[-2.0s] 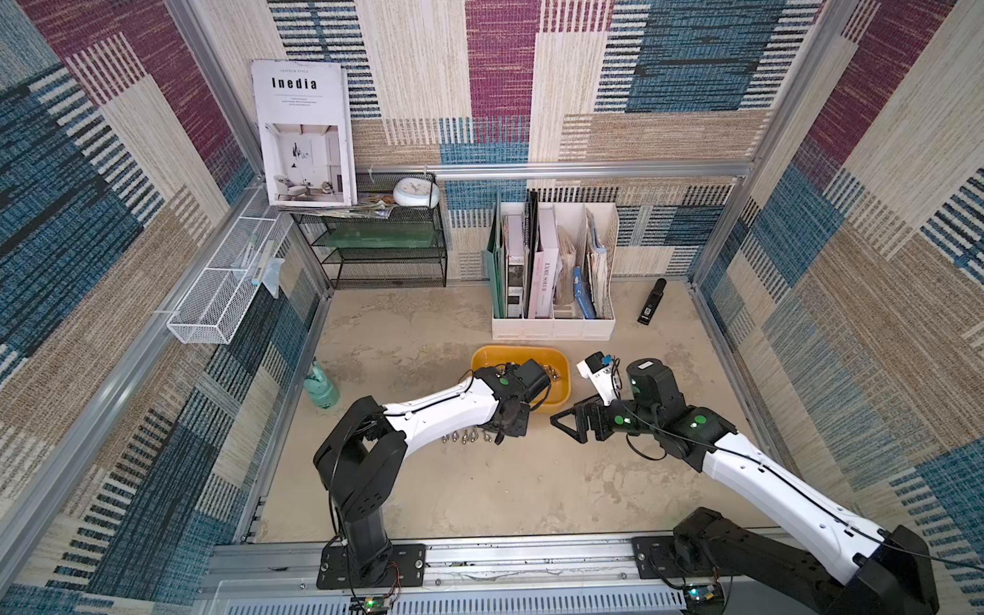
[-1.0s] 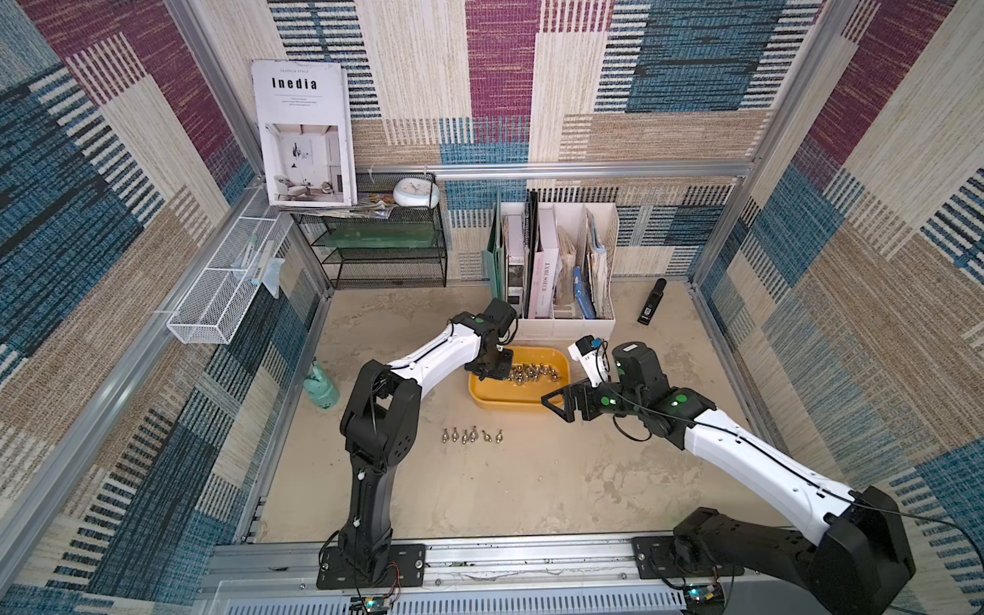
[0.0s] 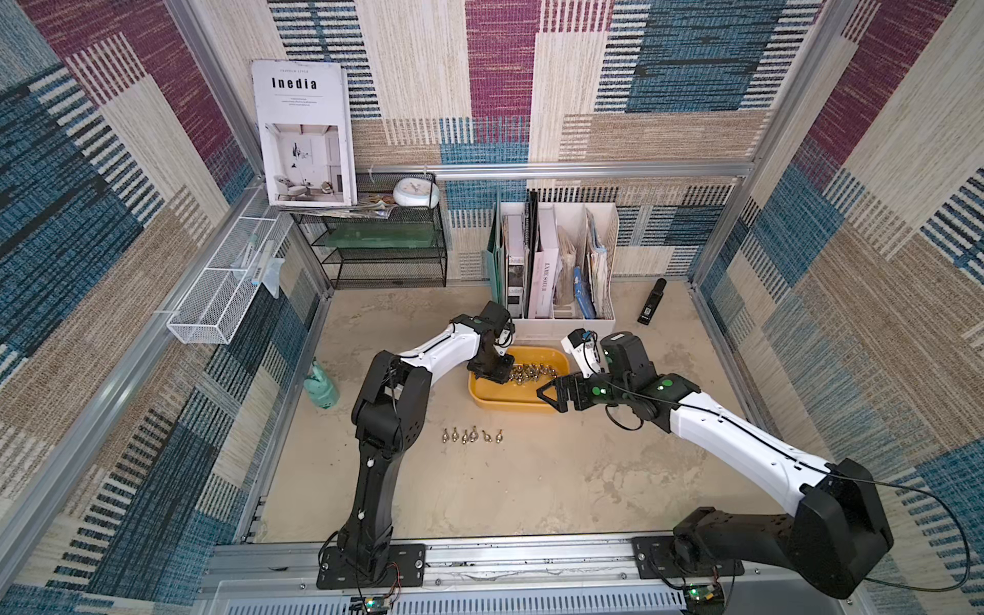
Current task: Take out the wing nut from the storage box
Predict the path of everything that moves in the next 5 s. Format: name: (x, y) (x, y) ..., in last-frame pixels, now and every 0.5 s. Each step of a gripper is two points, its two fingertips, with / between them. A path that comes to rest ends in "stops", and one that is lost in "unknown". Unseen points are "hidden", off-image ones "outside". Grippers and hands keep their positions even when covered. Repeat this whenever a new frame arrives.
robot's left gripper: (497, 377)/(508, 381) (500, 377)/(510, 380) (498, 379)/(503, 380) (500, 377)/(503, 378) (502, 389)/(505, 390) (508, 426)/(512, 427) (509, 440)/(513, 441) (505, 441)/(516, 444) (512, 408)/(526, 412) (501, 376)/(517, 380) (492, 368)/(506, 371)
robot's right gripper: (538, 392)/(565, 384) (538, 392)/(565, 384) (539, 393)/(566, 384) (538, 395)/(565, 385) (546, 410)/(571, 399) (557, 424)/(581, 413) (560, 428)/(584, 417) (559, 429)/(583, 419) (558, 423)/(583, 413) (553, 414)/(580, 404) (546, 400)/(574, 392)

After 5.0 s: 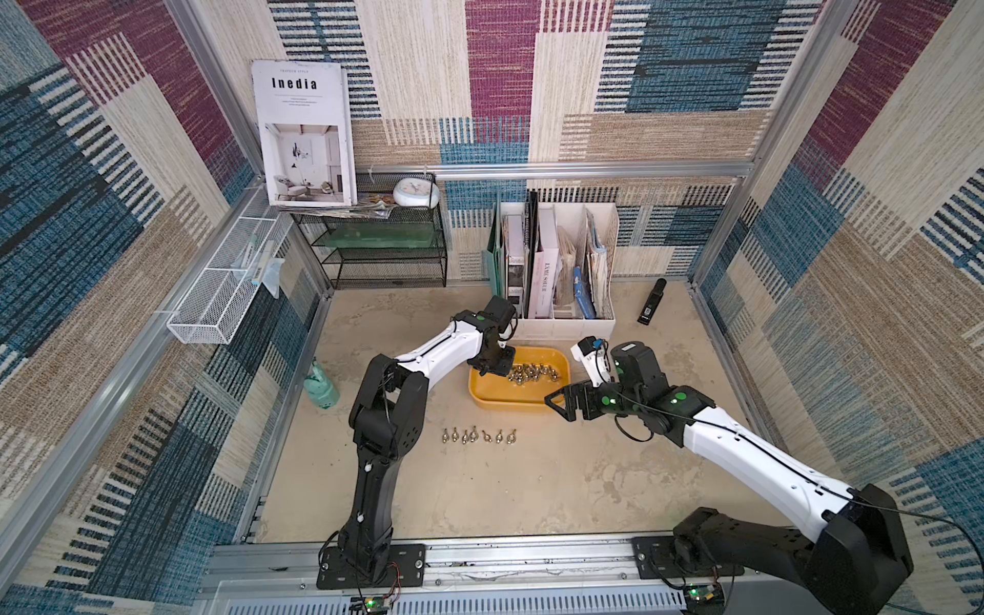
robot's left gripper: (493, 367)/(507, 371) (494, 363)/(507, 367) (499, 370)/(507, 373) (502, 371)/(504, 372) (500, 373)/(502, 374) (512, 402)/(515, 402) (524, 432)/(527, 433) (522, 442)/(525, 443) (518, 441)/(527, 444) (519, 413)/(528, 415) (485, 382)/(510, 383)
robot's right gripper: (546, 400)/(573, 391) (542, 392)/(571, 385) (541, 393)/(570, 385) (542, 393)/(570, 385) (544, 401)/(571, 392) (553, 420)/(577, 410) (563, 434)/(586, 424) (566, 437)/(589, 428) (566, 437)/(589, 428) (567, 431)/(592, 423) (553, 400)/(583, 395)

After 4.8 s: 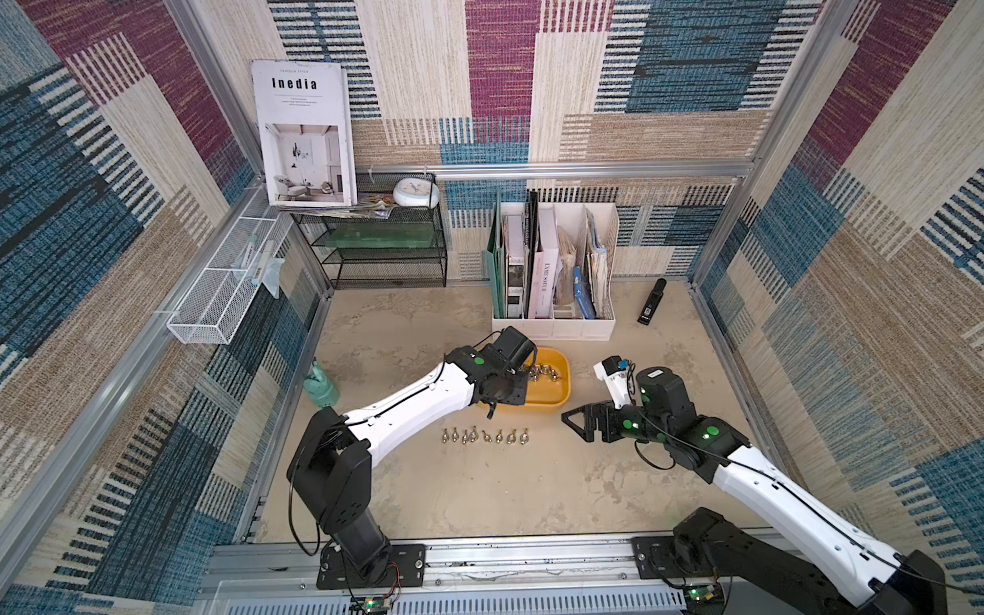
robot's left gripper: (504, 389)/(518, 391) (464, 379)/(504, 378) (452, 376)/(492, 375) (449, 372)/(489, 372) stops
robot's right gripper: (563, 417)/(590, 411) (539, 383)/(571, 378) (532, 375)/(553, 371) (527, 380)/(544, 375) (520, 382)/(532, 378) (517, 383)/(530, 379) (521, 380)/(535, 376) (526, 379)/(540, 375) (525, 383)/(539, 378) stops

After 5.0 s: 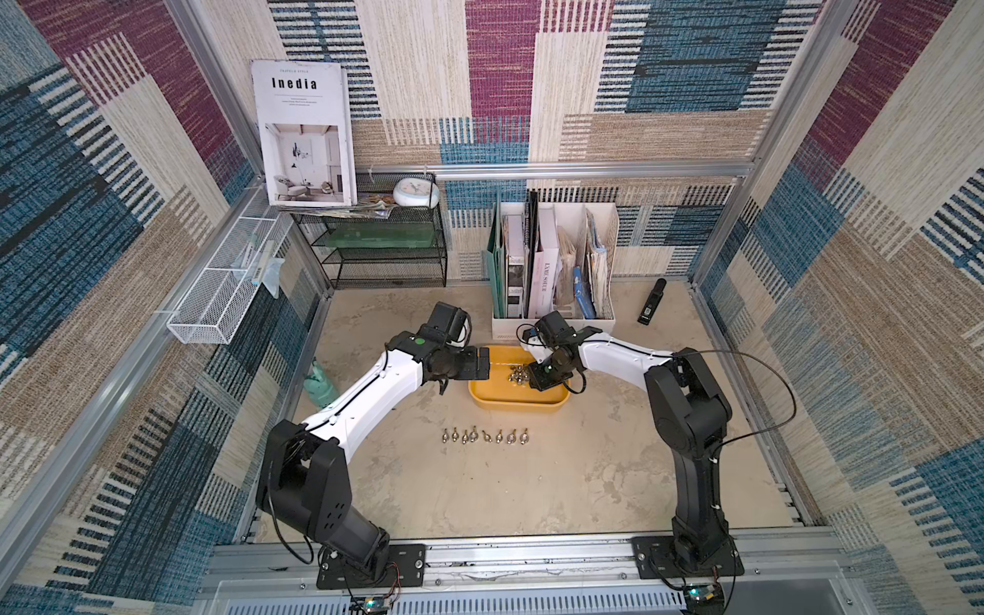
robot's left gripper: (450, 368)/(489, 367) (451, 372)/(489, 371) (458, 390)/(494, 389) (456, 404)/(491, 404) (453, 410)/(488, 411) (451, 414)/(486, 415) (453, 412)/(488, 413) (456, 406)/(491, 407) (460, 397)/(495, 398) stops
robot's right gripper: (530, 386)/(536, 384) (533, 384)/(534, 383) (535, 385)/(537, 385) (539, 425)/(541, 424) (538, 444)/(540, 443) (533, 441)/(541, 439) (521, 410)/(540, 404) (522, 385)/(538, 379) (521, 385)/(534, 380) (520, 384)/(531, 379) (521, 386)/(525, 384)

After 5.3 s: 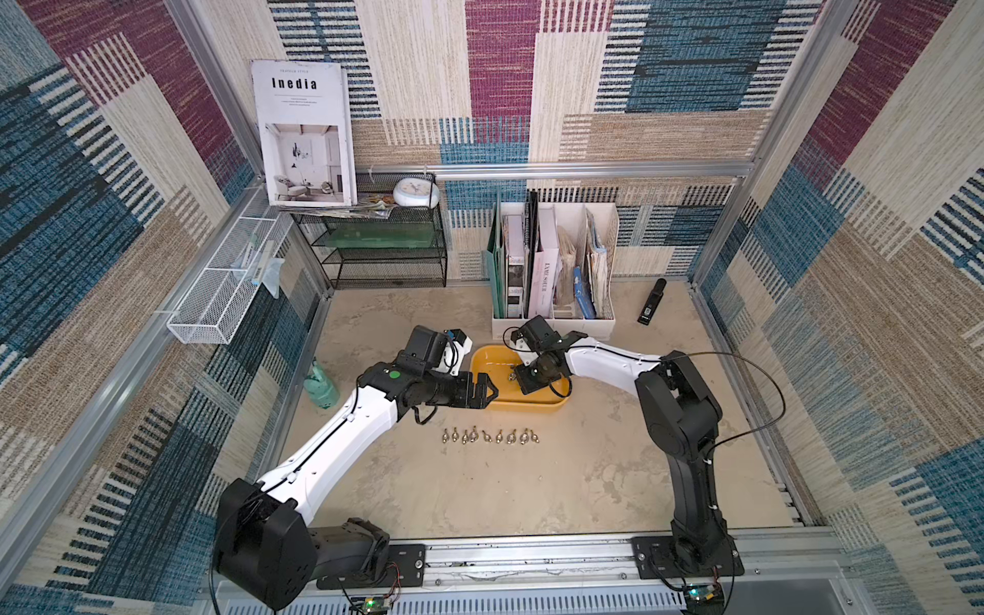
robot's left gripper: (461, 392)/(497, 393) (460, 395)/(495, 396) (465, 397)/(498, 398) (465, 400)/(498, 401) (459, 408)/(494, 408) (458, 409)/(492, 409) (459, 410)/(494, 409) (456, 400)/(492, 399) (445, 401)/(483, 399) stops
robot's right gripper: (523, 384)/(524, 384) (526, 378)/(528, 377) (544, 402)/(546, 401) (557, 439)/(560, 438) (548, 442)/(551, 441) (544, 443)/(547, 443) (542, 434)/(555, 431) (525, 396)/(551, 387) (506, 377)/(527, 371) (504, 380)/(521, 377) (505, 374)/(518, 372)

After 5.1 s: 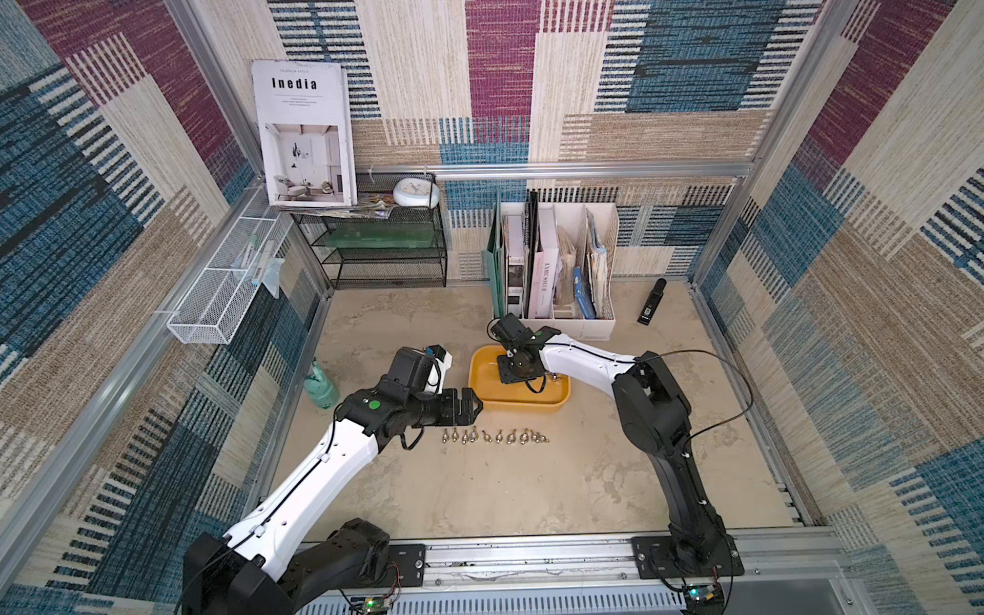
robot's left gripper: (444, 408)/(482, 406) (444, 408)/(482, 406) (444, 408)/(481, 406) (446, 409)/(483, 407) (463, 404)/(499, 404) (472, 401)/(507, 401) (468, 403)/(504, 403) (465, 405)/(502, 405) (465, 402)/(502, 403) (462, 394)/(500, 394) (451, 393)/(489, 391)
robot's right gripper: (506, 375)/(518, 373) (515, 379)/(520, 378) (515, 377)/(518, 377) (526, 370)/(528, 370) (559, 401)/(562, 400) (565, 433)/(567, 433) (557, 442)/(560, 441) (552, 439)/(560, 438) (542, 410)/(560, 407) (524, 380)/(542, 375) (514, 370)/(530, 364)

